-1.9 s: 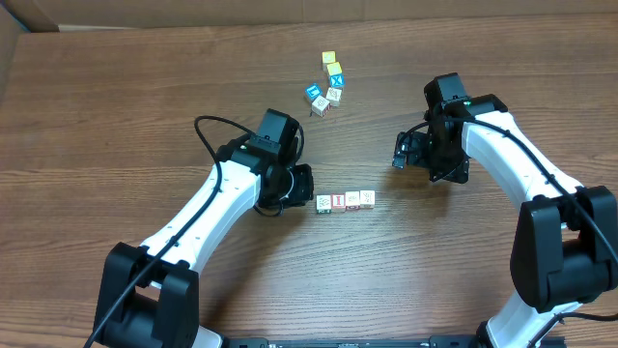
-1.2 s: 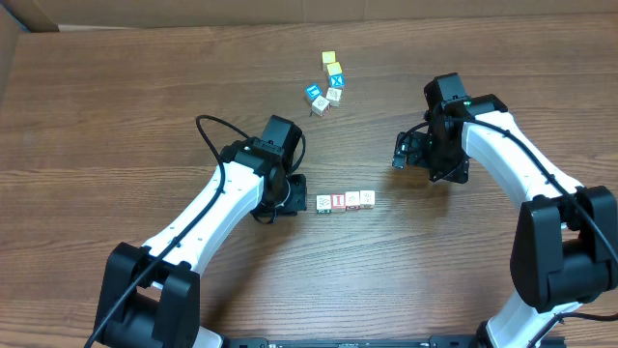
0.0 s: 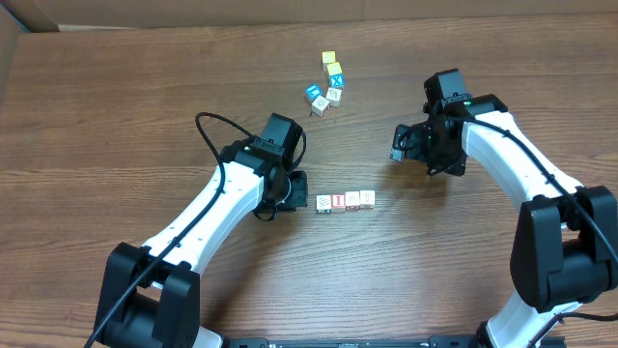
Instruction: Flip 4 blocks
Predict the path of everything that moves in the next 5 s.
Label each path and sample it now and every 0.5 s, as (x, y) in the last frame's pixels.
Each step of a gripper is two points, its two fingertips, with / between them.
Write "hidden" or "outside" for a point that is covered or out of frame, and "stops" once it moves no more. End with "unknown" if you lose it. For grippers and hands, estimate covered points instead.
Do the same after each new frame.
white block with green side: (323, 204) (323, 204) (323, 204) (323, 204) (323, 204) (323, 204) (323, 204) (323, 203) (322, 198) (316, 191) (313, 182)
red letter I block: (338, 203) (338, 203) (338, 203) (338, 203) (338, 203) (338, 203) (338, 203) (338, 202) (336, 200) (328, 197) (323, 191)
white block with red side: (352, 200) (352, 200) (352, 200) (352, 200) (352, 200) (352, 200) (352, 200) (352, 200) (351, 201) (341, 203) (333, 202)
white picture block: (367, 199) (367, 199) (367, 199) (367, 199) (367, 199) (367, 199) (367, 199) (367, 200) (365, 202) (353, 208) hidden
robot's left gripper: (293, 203)/(294, 203) (294, 206)/(294, 206) (296, 201)/(296, 201) (296, 209)/(297, 209) (306, 205)/(306, 205) (310, 204)/(310, 204) (313, 203)/(313, 203) (313, 201)/(313, 201) (313, 194)/(313, 194) (306, 185)/(306, 185) (306, 173)/(306, 173)
robot's right gripper: (394, 154)/(436, 165) (404, 172)/(405, 172) (398, 186)/(398, 186) (384, 196)/(384, 196) (379, 196)/(379, 196) (380, 198)/(380, 198) (377, 198)/(377, 198) (376, 199)/(376, 199) (375, 203)/(375, 203) (359, 219)/(359, 219) (346, 226)/(346, 226)

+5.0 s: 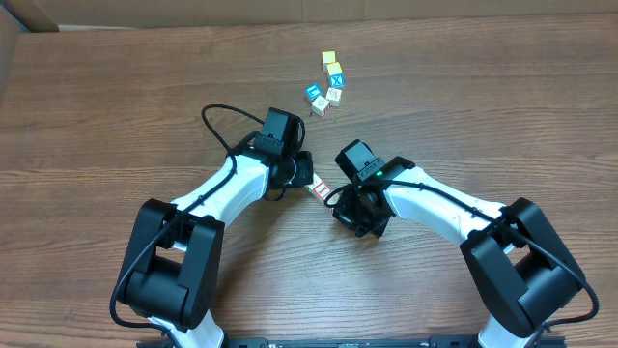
white block with red side: (333, 202) (331, 202) (327, 203) (326, 203) (321, 204) stops
robot's left gripper: (306, 173)/(306, 173) (307, 171)/(307, 171) (310, 169)/(310, 169) (310, 168)/(310, 168) (312, 167)/(312, 167) (312, 167)/(312, 167) (313, 168)/(314, 168) (313, 166)/(313, 166) (301, 152)/(301, 152) (285, 177)/(285, 177) (294, 191)/(294, 191)
robot's right gripper: (346, 226)/(346, 226) (344, 226)/(344, 226) (339, 229)/(339, 229) (335, 230)/(335, 230) (327, 233)/(327, 233) (322, 234)/(322, 234) (320, 234)/(321, 234) (323, 236)/(324, 237) (323, 230)/(323, 230) (341, 192)/(341, 192) (343, 188)/(343, 188)

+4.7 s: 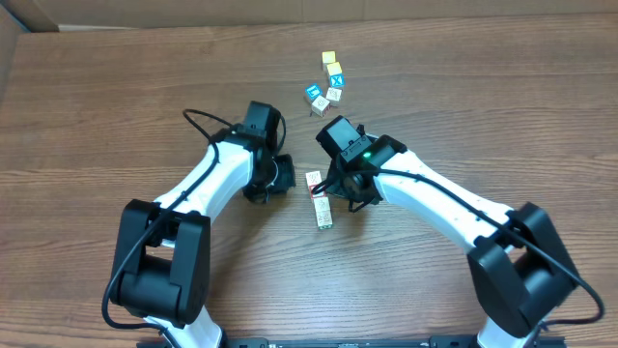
robot's left gripper: (285, 188)/(285, 188) (298, 192)/(298, 192) (302, 198)/(302, 198) (307, 195)/(307, 195) (309, 195)/(309, 195) (298, 181)/(298, 181) (298, 177)/(298, 177) (301, 178)/(301, 178) stops
robot's right gripper: (346, 188)/(346, 188) (337, 188)/(337, 188) (338, 189)/(338, 189) (339, 188)/(339, 188) (339, 188)/(339, 188) (339, 184)/(339, 184) (355, 171)/(358, 172) (362, 170)/(364, 170) stops

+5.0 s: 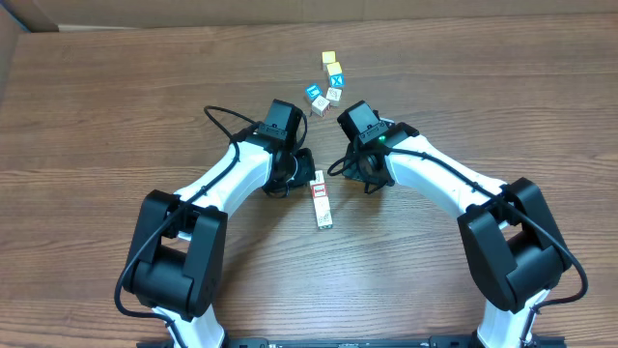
robot's left gripper: (306, 180)/(306, 179) (306, 180)/(306, 180) (304, 175)/(304, 175) (294, 168)/(294, 168) (295, 140)/(295, 140) (307, 154)/(307, 154) (309, 157)/(309, 157) (315, 161)/(315, 161) (315, 162)/(315, 162) (315, 163)/(315, 163) (322, 163)/(322, 163)
robot's right gripper: (362, 170)/(365, 171) (362, 171)/(365, 171) (364, 176)/(364, 176) (361, 203)/(361, 203) (345, 214)/(345, 214) (332, 241)/(332, 241) (332, 240)/(332, 240) (328, 236)/(328, 236) (327, 233)/(327, 233) (325, 230)/(325, 230) (323, 229)/(324, 229)

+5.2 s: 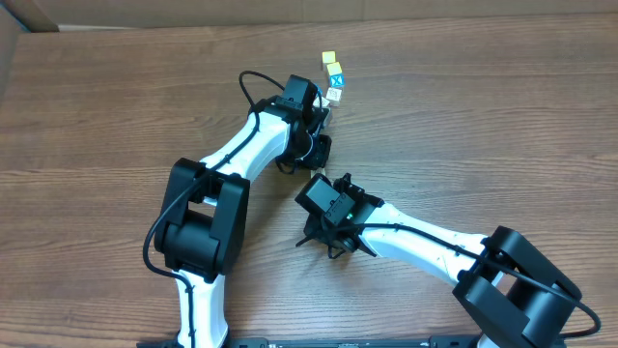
robot's left gripper: (322, 162)/(322, 162) (323, 152)/(323, 152) (257, 130)/(265, 128) (214, 142)/(255, 129) stops
robot's right gripper: (322, 229)/(324, 230) (329, 235)/(330, 235) (358, 184)/(392, 191) (401, 161)/(446, 169) (402, 161)/(447, 169) (402, 161)/(447, 169) (402, 161)/(447, 169) (416, 138)/(465, 147) (481, 157)/(535, 162) (517, 191)/(566, 186) (518, 221)/(584, 193)

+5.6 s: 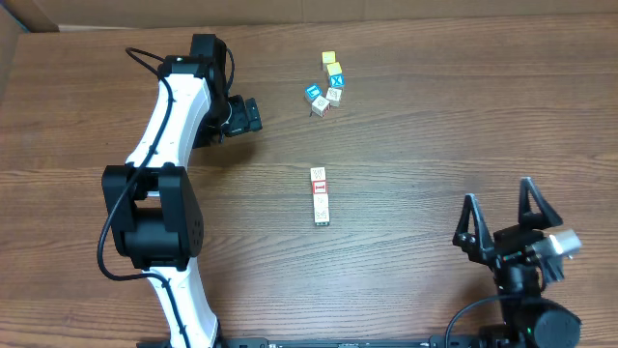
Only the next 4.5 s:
robot's left gripper: (214, 142)/(255, 129) (214, 142)/(255, 129) (214, 142)/(255, 130) (214, 142)/(255, 130) (214, 142)/(255, 129) (214, 142)/(255, 130) (214, 142)/(255, 130) (201, 117)/(247, 103) (146, 106)/(207, 89) (149, 182)/(210, 165)
robot's right gripper: (468, 193)/(519, 179) (445, 201)/(495, 192) stops

